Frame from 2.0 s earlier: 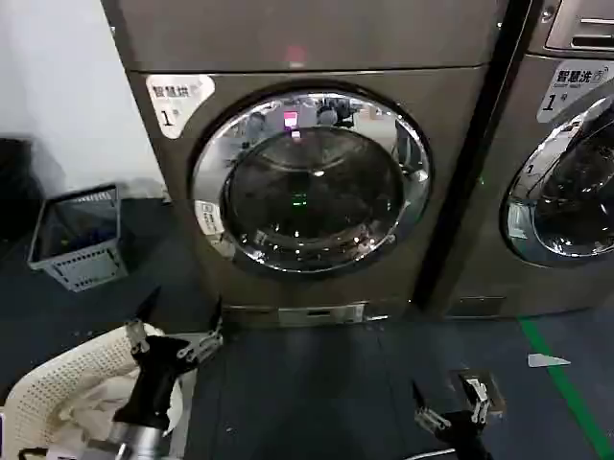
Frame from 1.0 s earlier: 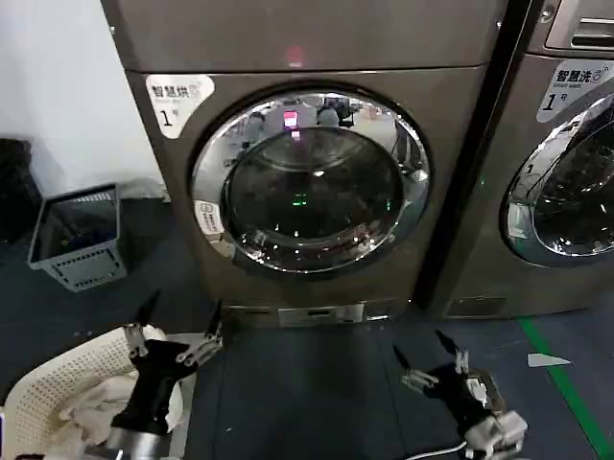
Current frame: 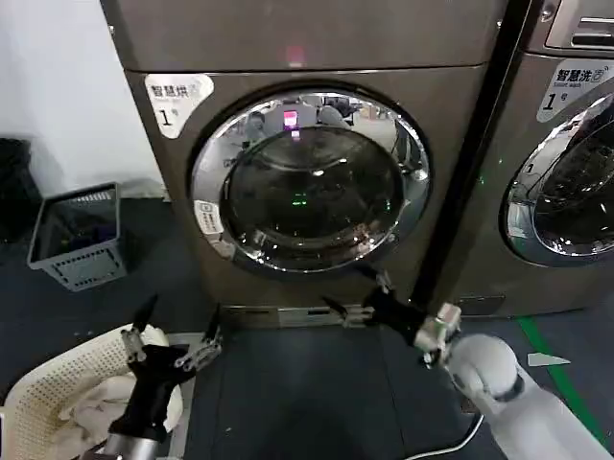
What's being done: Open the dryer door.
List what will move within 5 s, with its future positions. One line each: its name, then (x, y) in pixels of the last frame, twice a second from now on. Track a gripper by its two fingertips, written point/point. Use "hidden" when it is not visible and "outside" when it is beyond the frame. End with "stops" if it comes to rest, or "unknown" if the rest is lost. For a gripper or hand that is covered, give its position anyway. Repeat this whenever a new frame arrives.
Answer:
round chrome and glass dryer door: (310, 182) (310, 182) (310, 182) (310, 182) (310, 182) (310, 182) (309, 183) (306, 186) (302, 194) (309, 211) (317, 226)
robot's left gripper: (168, 292)/(218, 299) (167, 293)/(217, 300) (167, 293)/(217, 301) (167, 294)/(217, 301) (167, 294)/(217, 301) (166, 292)/(216, 299) (157, 288)/(207, 295) (135, 276)/(185, 280) (107, 260)/(154, 261) (75, 248)/(121, 251) (140, 250)/(175, 267)
robot's right gripper: (313, 290)/(334, 265) (281, 269)/(300, 244) (251, 261)/(269, 235) (232, 254)/(250, 229) (212, 244)/(231, 220) (195, 237)/(214, 213) (189, 241)/(207, 217) (186, 259)/(201, 232) (195, 293)/(203, 262) (218, 330)/(219, 294) (244, 359)/(239, 318)

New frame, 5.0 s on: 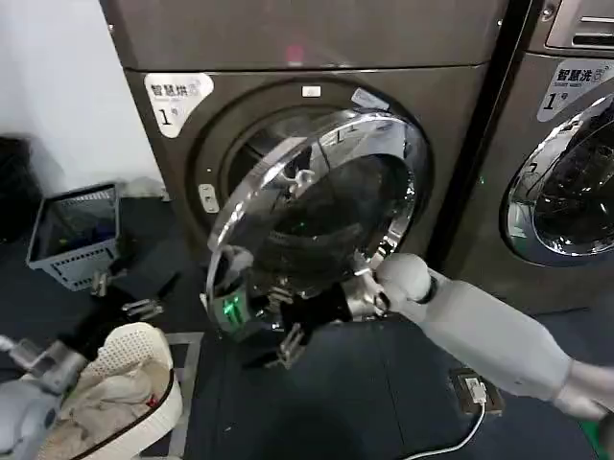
round chrome and glass dryer door: (317, 226) (331, 243) (347, 255) (368, 265) (390, 274) (418, 282) (455, 287) (493, 288) (524, 283) (539, 263) (546, 237)
robot's left gripper: (140, 250)/(175, 267) (172, 242)/(202, 265) (232, 257)/(254, 291) (283, 267)/(303, 308) (315, 270)/(334, 316) (341, 273)/(360, 322) (381, 272)/(401, 322) (423, 271)/(443, 321) (468, 253)/(492, 302) (505, 231)/(530, 278) (513, 212)/(539, 254)
robot's right gripper: (244, 359)/(239, 318) (279, 395)/(269, 347) (312, 418)/(299, 365) (351, 377)/(347, 331) (429, 325)/(436, 293) (542, 310)/(569, 294) outside outside outside outside outside

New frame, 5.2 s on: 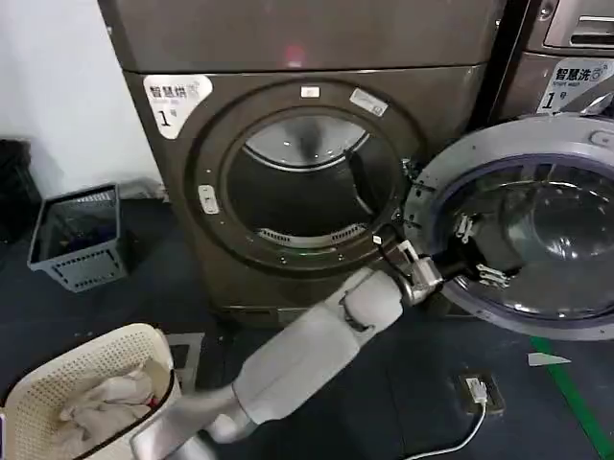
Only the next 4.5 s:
robot's left gripper: (515, 213)/(541, 254) (513, 215)/(539, 256) (532, 238)/(560, 283) (450, 267)/(471, 312) (337, 284)/(355, 326) (246, 298)/(266, 331) (171, 329)/(202, 342) (95, 366)/(133, 359) (77, 401)/(118, 389) (77, 404)/(117, 391)

